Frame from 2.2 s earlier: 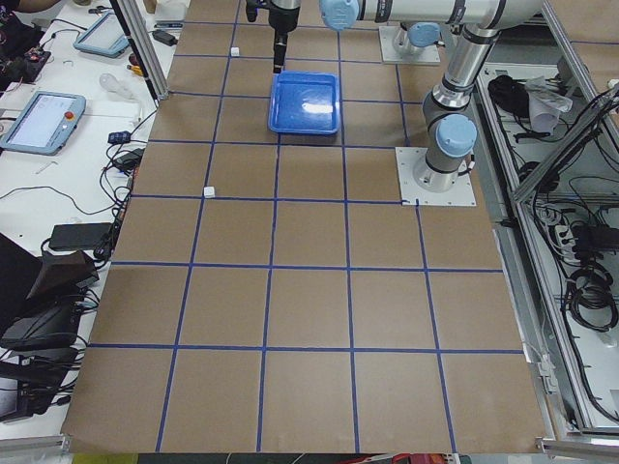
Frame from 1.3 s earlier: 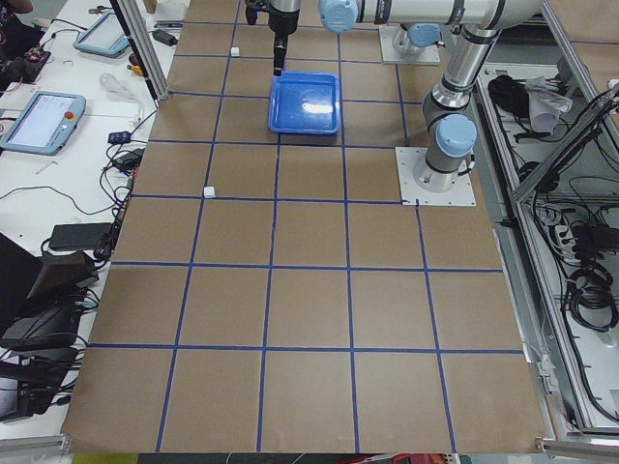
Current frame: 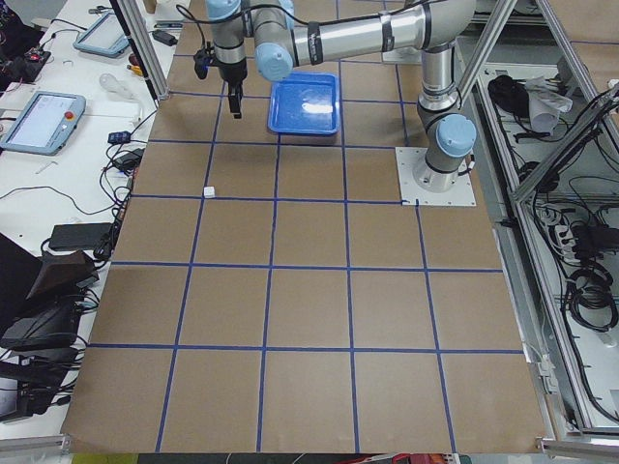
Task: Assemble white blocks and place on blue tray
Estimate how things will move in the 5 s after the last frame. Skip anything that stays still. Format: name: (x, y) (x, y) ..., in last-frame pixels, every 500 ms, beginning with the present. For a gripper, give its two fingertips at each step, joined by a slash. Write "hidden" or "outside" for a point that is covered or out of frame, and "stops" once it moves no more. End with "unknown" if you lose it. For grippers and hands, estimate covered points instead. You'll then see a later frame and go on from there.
white block: (209, 192) (209, 192) (209, 192) (209, 192) (209, 191) (209, 191) (213, 174) (231, 148) (255, 124) (279, 100) (291, 98)
robot's left gripper: (239, 120)/(240, 99) (219, 173)/(221, 152) (210, 199)/(211, 179) (210, 200)/(210, 179) (209, 201)/(210, 181) (209, 198)/(210, 188) (211, 185)/(212, 177) (232, 135)/(233, 127) (259, 108)/(258, 100) (279, 98)/(279, 91) (293, 105)/(293, 99)
robot's right gripper: outside outside outside outside outside outside outside (260, 2)/outside (249, 21)/(235, 12) (248, 23)/(230, 18) (249, 32)/(229, 29)

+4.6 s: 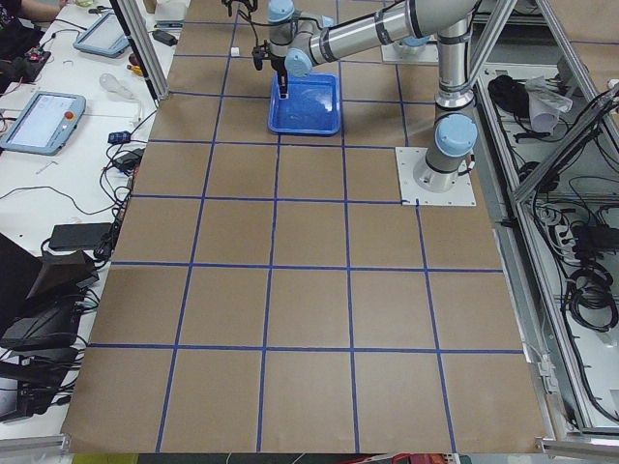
white block: (283, 95) (293, 99) (300, 102) (302, 104) stops
white block: (235, 51) (235, 51) (235, 51) (235, 51) (235, 51) (235, 51) (235, 51) (234, 48) (233, 43) (243, 42) (266, 57)
robot's left gripper: (283, 100)/(283, 94) (295, 105)/(295, 99) (299, 106)/(299, 99) (300, 108)/(300, 102) (303, 110)/(302, 103) (303, 112)/(301, 100) (295, 106)/(294, 98) (292, 104)/(292, 101) (294, 109)/(294, 109) (295, 109)/(295, 109) (297, 112)/(297, 112)
robot's right gripper: (248, 24)/(230, 19) (249, 34)/(229, 32) (246, 43)/(228, 43) (242, 48)/(225, 47) (239, 50)/(223, 49) (238, 52)/(224, 51) (238, 52)/(226, 52) (236, 52)/(228, 51) (236, 44)/(228, 43) (246, 42)/(237, 41) (270, 60)/(261, 60)

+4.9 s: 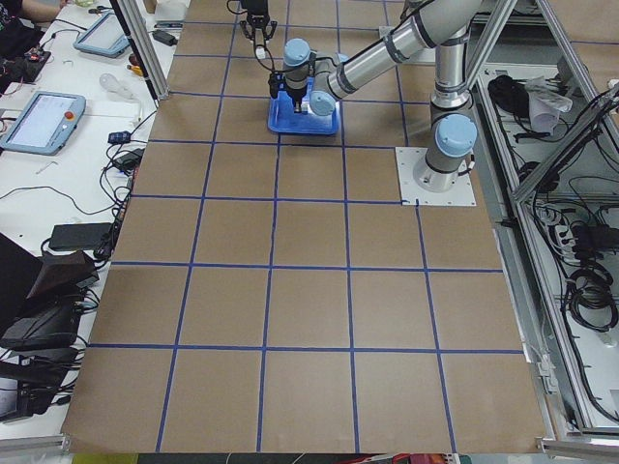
white block: (260, 53) (276, 64) hidden hidden hidden hidden hidden hidden hidden hidden hidden
robot's right gripper: (264, 54)/(256, 54) (287, 78)/(278, 77) (299, 85)/(291, 83) (301, 90)/(293, 88) (303, 94)/(295, 93) (307, 97)/(299, 96) stops

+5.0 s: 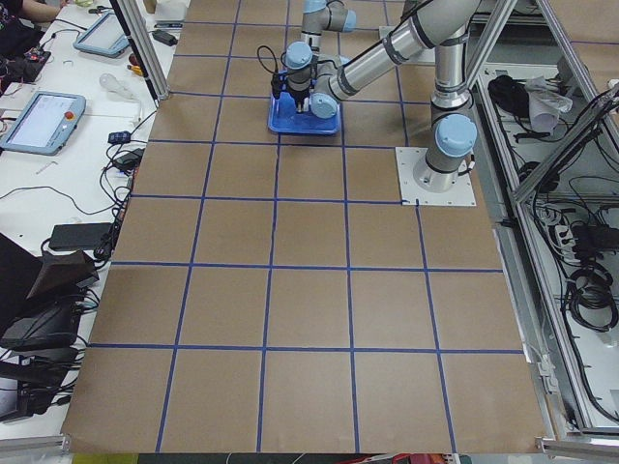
robot's left gripper: (299, 112)/(299, 112) (299, 112)/(299, 112) (300, 112)/(300, 111) (300, 112)/(300, 111) (300, 112)/(300, 112) (301, 113)/(301, 112) (302, 112)/(302, 112) (304, 110)/(304, 110) (297, 106)/(297, 105) (281, 95)/(281, 92) (281, 82)/(282, 78)
robot's right gripper: (307, 100)/(299, 99) (307, 101)/(299, 99) (308, 102)/(300, 101) (310, 101)/(297, 99) (312, 93)/(291, 89) (316, 61)/(294, 57) (320, 7)/(298, 4) outside outside outside outside

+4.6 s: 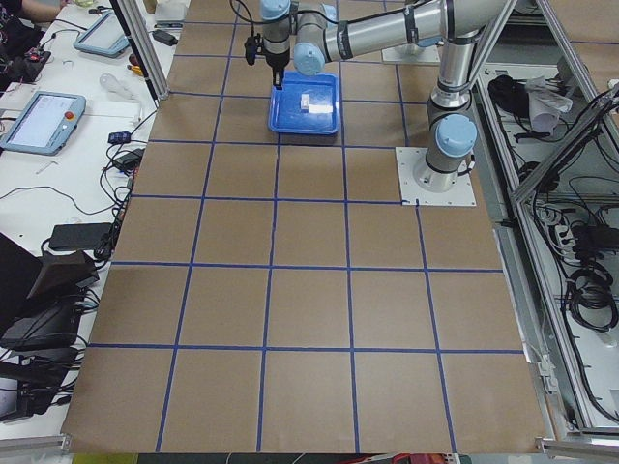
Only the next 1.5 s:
robot's left gripper: (280, 91)/(280, 88) (279, 80)/(280, 73) (274, 78)/(278, 59) (276, 76)/(279, 57)

